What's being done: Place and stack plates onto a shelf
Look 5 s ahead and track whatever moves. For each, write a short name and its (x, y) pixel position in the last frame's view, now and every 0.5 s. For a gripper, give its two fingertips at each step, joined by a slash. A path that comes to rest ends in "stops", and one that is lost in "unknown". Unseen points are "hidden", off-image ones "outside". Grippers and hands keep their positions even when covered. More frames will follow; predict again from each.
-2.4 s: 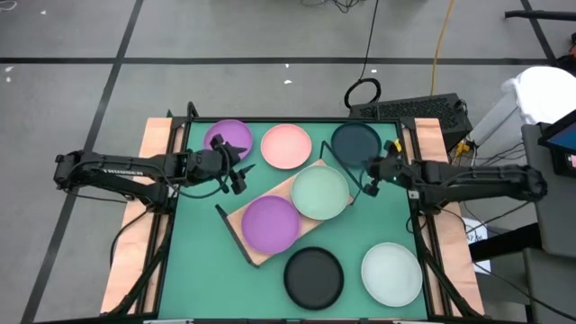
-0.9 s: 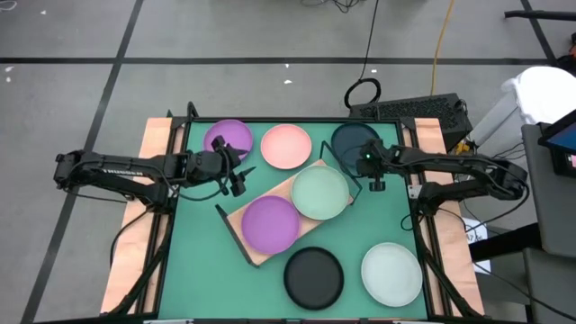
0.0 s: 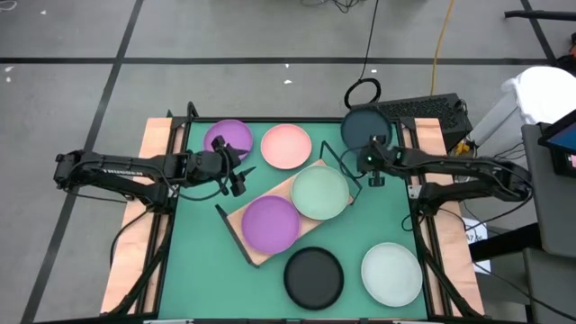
dark blue plate: (366, 131) (368, 119) (367, 110) (360, 109) (341, 122) (323, 140) (312, 176) (303, 200) (299, 211) stops
robot's left gripper: (249, 152)/(255, 167) (249, 152)/(255, 167) (249, 152)/(255, 167) (249, 152)/(255, 167) (249, 152)/(255, 167) (254, 156)/(260, 172) (260, 169)/(263, 188) (267, 186)/(266, 205) (279, 215)/(274, 226) (275, 221)/(272, 226) (273, 230)/(273, 230)
robot's right gripper: (367, 155)/(367, 155) (368, 148)/(368, 148) (365, 139)/(365, 139) (359, 140)/(359, 140) (343, 149)/(343, 149) (332, 174)/(332, 174) (327, 206)/(327, 206) (320, 227)/(320, 227) (319, 237)/(319, 237) (320, 238)/(320, 238) (317, 239)/(315, 236)

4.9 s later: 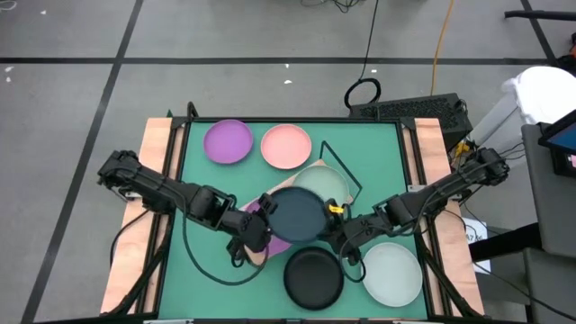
dark blue plate: (296, 214) (295, 204) (285, 207) (285, 208) (281, 213) (275, 219) (271, 222) stops
robot's left gripper: (273, 229)/(273, 230) (273, 230)/(273, 230) (271, 236)/(270, 236) (276, 236)/(276, 237) (281, 241)/(281, 241) (274, 248)/(274, 250) (270, 246)/(270, 248) (268, 243)/(268, 245) (268, 242)/(268, 244) (269, 239)/(270, 247) (277, 236)/(277, 245)
robot's right gripper: (318, 238)/(317, 237) (324, 238)/(320, 224) (337, 235)/(337, 218) (344, 246)/(344, 229) (348, 251)/(349, 235) stops

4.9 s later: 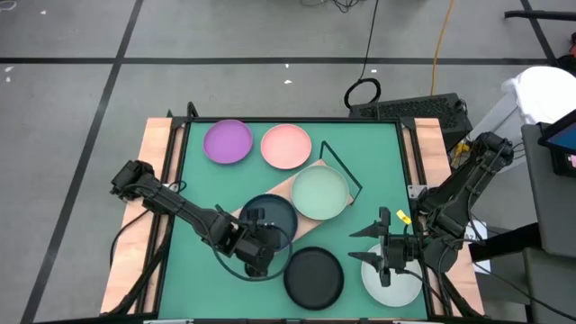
robot's left gripper: (273, 237)/(273, 245) (284, 229)/(284, 237) (284, 216)/(284, 224) (266, 205)/(266, 213) (253, 199)/(254, 207) (254, 209)/(253, 218) stops
robot's right gripper: (349, 254)/(349, 237) (349, 253)/(349, 237) (349, 253)/(349, 236) (349, 252)/(349, 236) (348, 251)/(348, 235) (348, 265)/(345, 249) (344, 274)/(340, 259) (342, 289)/(336, 275) (340, 288)/(333, 275) (343, 293)/(340, 288) (343, 299)/(338, 291)

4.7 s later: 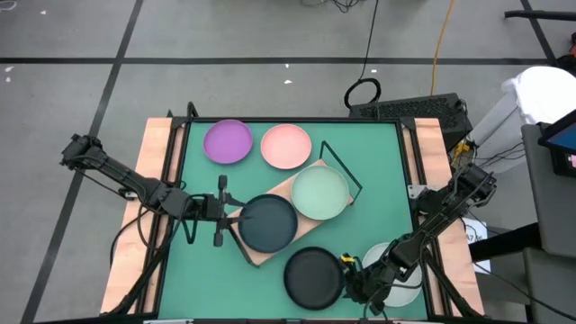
black plate: (313, 278) (313, 278) (313, 278) (314, 278) (316, 274) (322, 277) (324, 273) (321, 260) (318, 240) (312, 205) (313, 191)
robot's right gripper: (343, 297)/(339, 291) (342, 298)/(337, 290) (341, 294)/(339, 291) (341, 294)/(337, 289) (339, 292)/(339, 292) (344, 302)/(344, 302) (353, 309)/(353, 309) (347, 297)/(347, 297) (333, 269)/(333, 269) (321, 233)/(320, 233) (318, 217)/(318, 217)

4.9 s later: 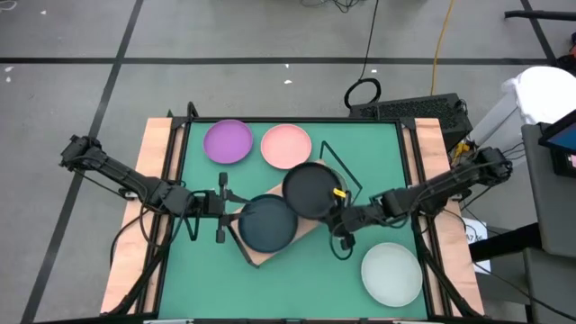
robot's left gripper: (255, 204)/(255, 213) (255, 204)/(255, 213) (255, 204)/(255, 213) (255, 204)/(255, 213) (255, 204)/(255, 213) (255, 204)/(255, 213) (255, 204)/(255, 213) (255, 197)/(256, 206) (254, 183)/(256, 191) (246, 165)/(250, 171) (238, 147)/(244, 151)
robot's right gripper: (318, 219)/(318, 219) (320, 218)/(320, 218) (322, 217)/(322, 217) (322, 217)/(322, 217) (323, 217)/(323, 216) (324, 220)/(323, 214) (331, 234)/(330, 230) (343, 253)/(342, 249) (347, 254)/(347, 250) stops

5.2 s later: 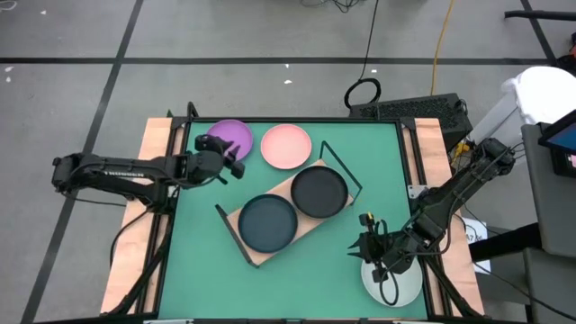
white plate: (392, 274) (392, 274) (392, 274) (392, 275) (386, 285) (374, 295) (349, 291) (320, 271) (306, 244) (299, 221) (298, 216)
robot's left gripper: (234, 142)/(240, 146) (237, 147)/(242, 151) (238, 149)/(243, 154) (238, 150)/(243, 155) (239, 151)/(244, 156) (246, 159)/(250, 165) (250, 164)/(255, 176) (251, 170)/(257, 188) (271, 208)/(268, 226) (275, 215)/(269, 230) (280, 219)/(270, 232)
robot's right gripper: (348, 253)/(347, 249) (354, 255)/(354, 251) (368, 258)/(367, 251) (376, 255)/(373, 245) (379, 258)/(378, 257) (369, 264)/(369, 264) (351, 263)/(351, 263) (322, 239)/(322, 239) (307, 206)/(307, 206) (308, 191)/(308, 191) (308, 189)/(308, 189)

